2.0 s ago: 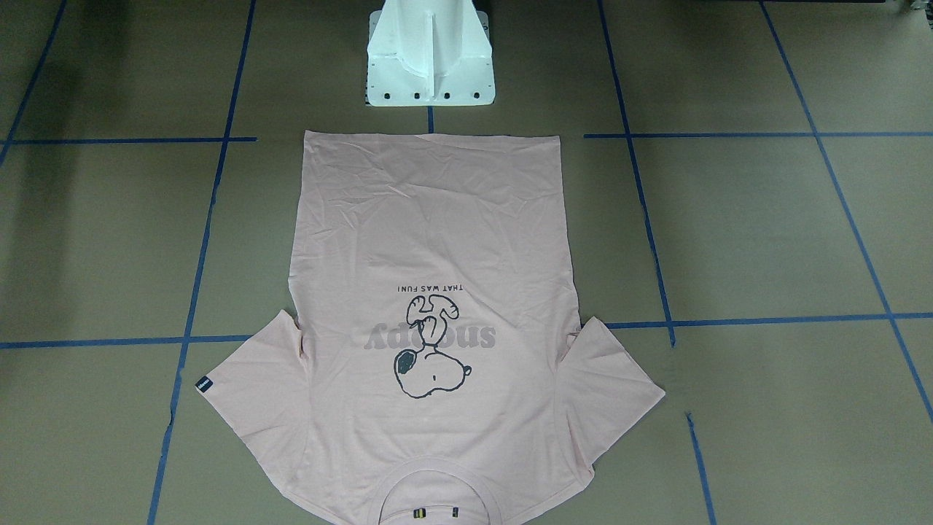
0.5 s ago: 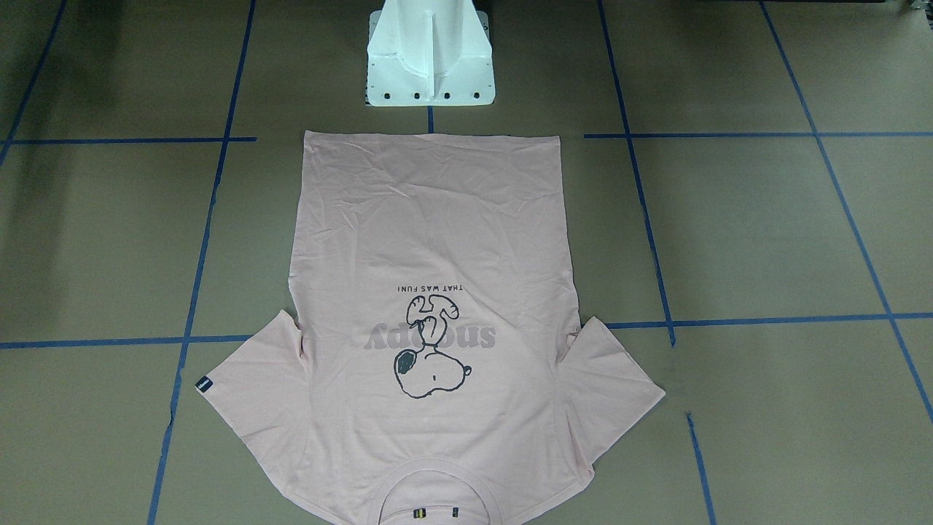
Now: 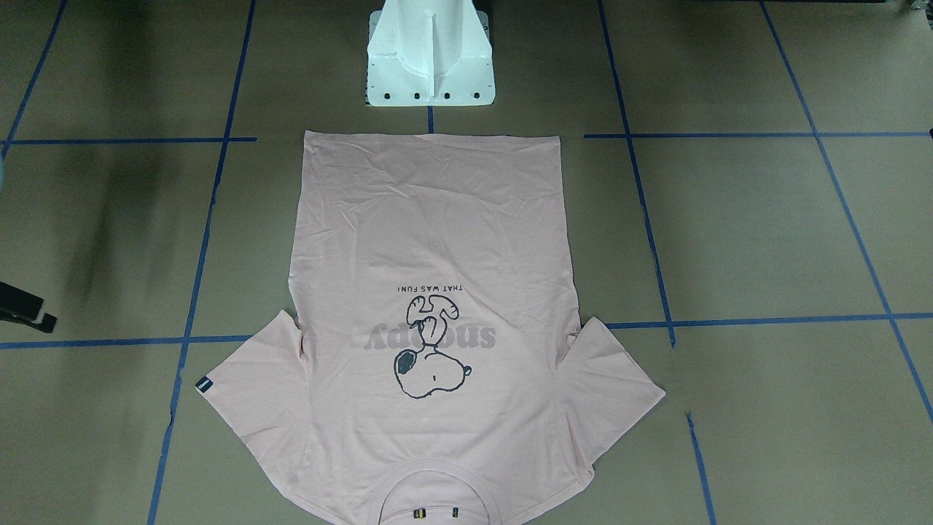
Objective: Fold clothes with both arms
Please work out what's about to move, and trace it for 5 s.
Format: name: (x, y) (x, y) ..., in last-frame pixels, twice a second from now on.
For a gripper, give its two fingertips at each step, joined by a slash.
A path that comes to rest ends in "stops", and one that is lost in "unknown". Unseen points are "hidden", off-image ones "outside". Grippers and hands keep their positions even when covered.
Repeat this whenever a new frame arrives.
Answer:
robot's right gripper: (49, 326)/outside (178, 368)/(134, 358) (212, 373)/(176, 361) (213, 387)/(181, 375) (212, 389)/(184, 379) (217, 391)/(189, 382) (214, 392)/(193, 384) (205, 389)/(204, 388) (251, 393)/(250, 393) (327, 401)/(326, 401) (351, 406)/(343, 403)

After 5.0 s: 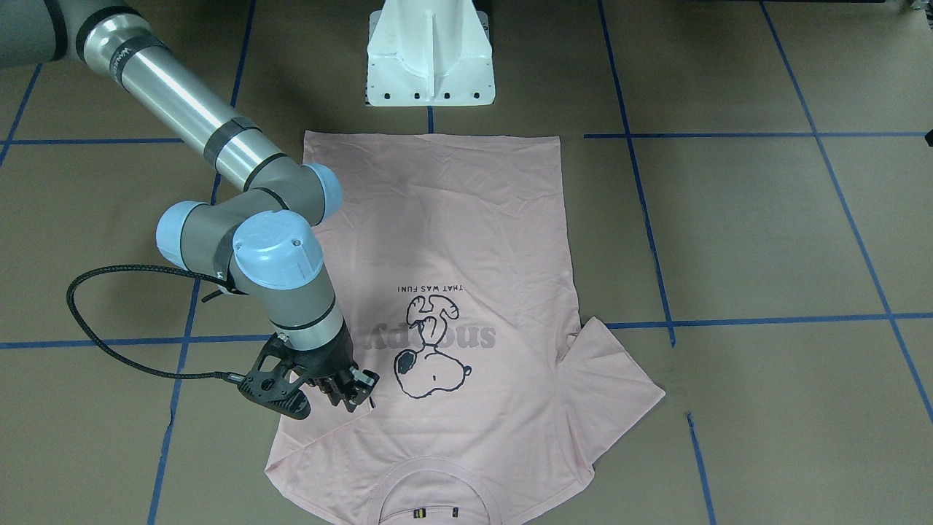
robot's left gripper: outside/(931, 151) (859, 281)/(803, 268) (731, 366)/(677, 359) (681, 387)/(636, 382) (667, 389)/(637, 385) (665, 397)/(646, 395) (654, 402)/(653, 402) (574, 396)/(574, 396) (520, 412)/(520, 412) (513, 391)/(491, 389) (507, 288)/(462, 276)
robot's right gripper: (354, 407)/(341, 402) (368, 389)/(318, 374) (323, 351)/(274, 339) (313, 347)/(265, 335) (310, 347)/(262, 336) (309, 348)/(261, 337) (311, 347)/(263, 337) (315, 345)/(266, 335) (315, 346)/(266, 335) (319, 339)/(271, 330) (354, 252)/(313, 244)

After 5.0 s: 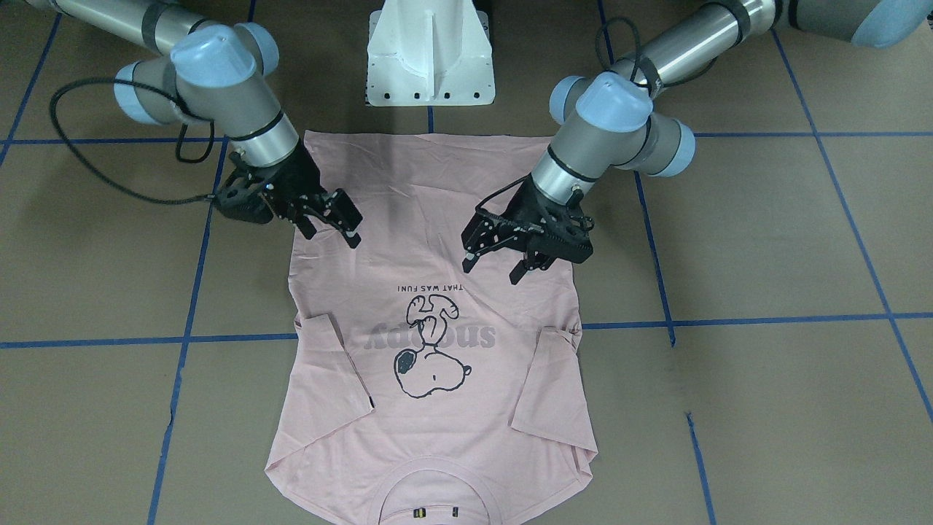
robot's left gripper: (509, 282)/(465, 270) (533, 240)/(494, 226) (536, 241)/(498, 228) (537, 242)/(498, 229) (538, 243)/(499, 229) (541, 245)/(503, 233) (548, 196)/(512, 194) (558, 156)/(523, 161) (565, 149)/(532, 156) (569, 147)/(536, 156) (572, 145)/(539, 155)
robot's right gripper: (357, 243)/(315, 235) (365, 157)/(329, 144) (333, 146)/(310, 131) (325, 143)/(301, 128) (318, 141)/(301, 130) (312, 135)/(311, 134) stops

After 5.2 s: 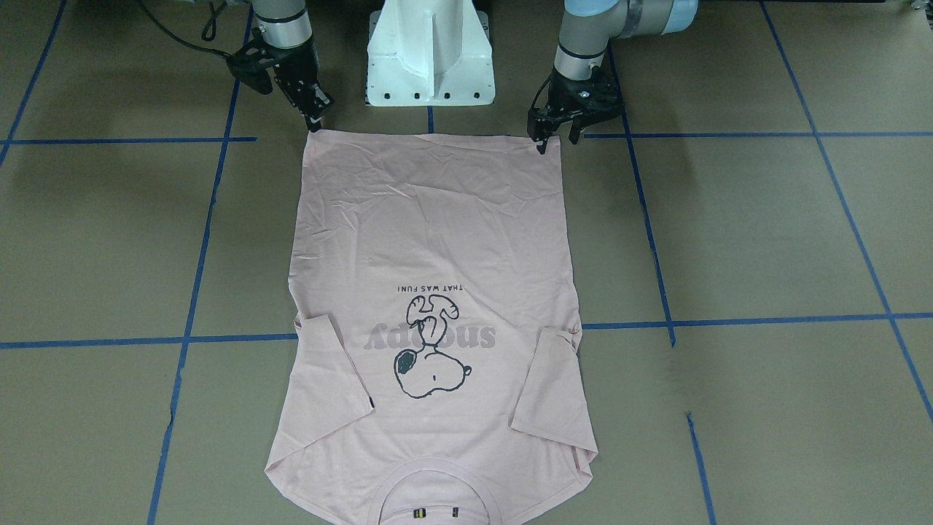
pink Snoopy T-shirt: (433, 340) (433, 340) (433, 340) (433, 339) (433, 337) (432, 336) (432, 335) (431, 344) (431, 360) (432, 366) (433, 369)
robot's left gripper: (571, 145)/(540, 154) (565, 142)/(542, 149) (561, 141)/(544, 147) (552, 141)/(552, 141) (548, 124)/(548, 124) (533, 88)/(533, 88) (520, 139)/(519, 139) (552, 269)/(551, 269) (588, 336)/(587, 337) (592, 381)/(591, 381) (596, 405)/(595, 405)
robot's right gripper: (315, 132)/(315, 132) (315, 131)/(315, 131) (316, 131)/(315, 131) (316, 131)/(316, 131) (310, 119)/(310, 119) (293, 89)/(292, 89) (301, 151)/(301, 151) (269, 271)/(269, 271) (248, 356)/(248, 356) (262, 395)/(262, 394) (262, 423)/(262, 423)

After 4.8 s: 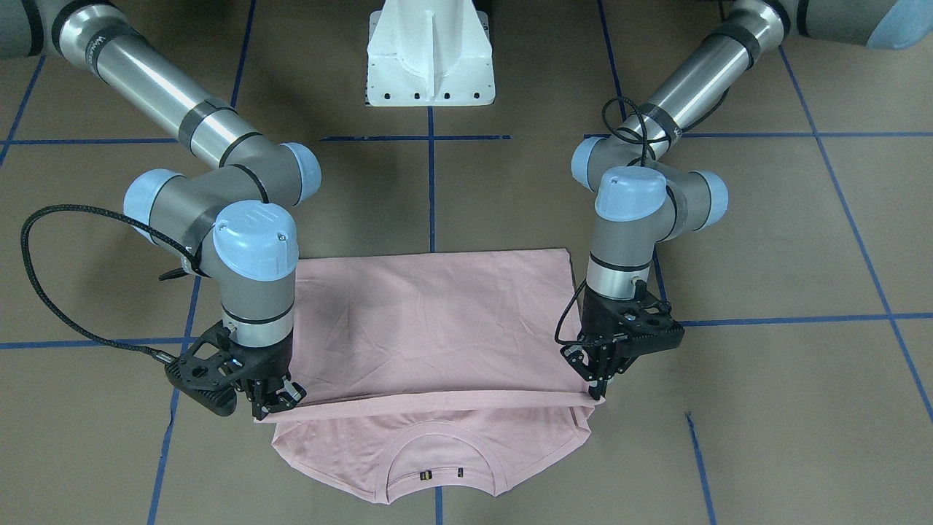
pink Snoopy T-shirt: (433, 369) (433, 370) (433, 370) (433, 370) (433, 370) (433, 370) (433, 370) (433, 370) (422, 349) (393, 292) (364, 235)
robot's left gripper: (594, 400)/(594, 400) (596, 407)/(595, 407) (596, 409)/(596, 409) (605, 407)/(589, 411) (610, 397)/(591, 400) (626, 394)/(608, 397) (636, 388)/(619, 391) (637, 388)/(620, 391) (643, 386)/(626, 390) (642, 386)/(625, 389) (608, 363)/(590, 364)
robot's right gripper: (263, 414)/(263, 414) (262, 426)/(262, 426) (265, 425)/(264, 424) (288, 424)/(262, 408) (305, 354)/(259, 331) (302, 288)/(268, 266) (299, 280)/(278, 263) (296, 278)/(276, 263) (289, 271)/(289, 271) (296, 211)/(296, 211) (308, 84)/(308, 84)

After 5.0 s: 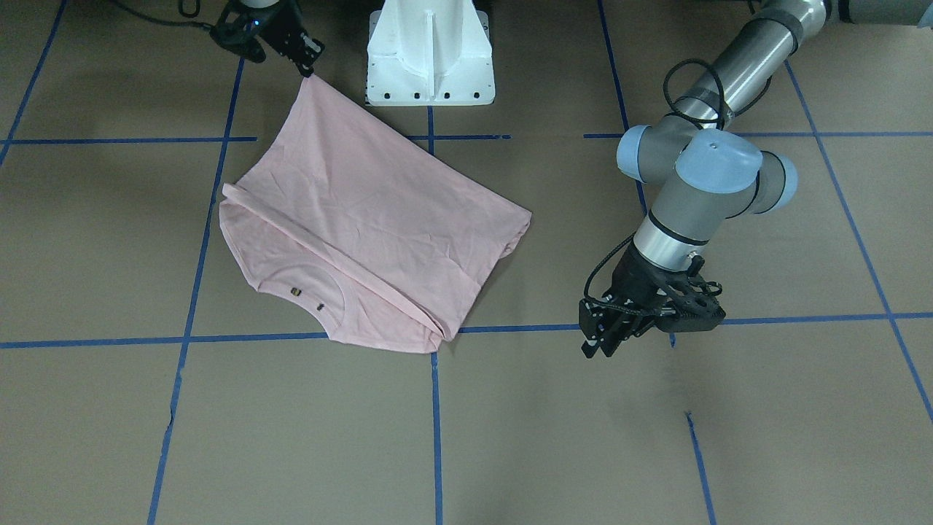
pink Snoopy T-shirt: (362, 230) (360, 222) (359, 214) (359, 209) (359, 209) (359, 209) (367, 214) (383, 224) (398, 233) (426, 263) (462, 310)
robot's left gripper: (603, 358)/(585, 359) (570, 295)/(539, 293) (536, 217)/(493, 221) (528, 198)/(493, 204) (525, 200)/(496, 205) (525, 201)/(498, 206) (523, 202)/(502, 206) (516, 205)/(515, 205) (539, 233)/(539, 233) (565, 331)/(565, 331) (589, 431)/(588, 431)
robot's right gripper: (308, 77)/(308, 77) (316, 62)/(291, 49) (309, 125)/(274, 104) (298, 153)/(263, 131) (297, 157)/(262, 134) (297, 157)/(263, 134) (297, 157)/(263, 134) (298, 156)/(263, 133) (298, 156)/(263, 133) (293, 159)/(259, 135) (291, 161)/(257, 137)

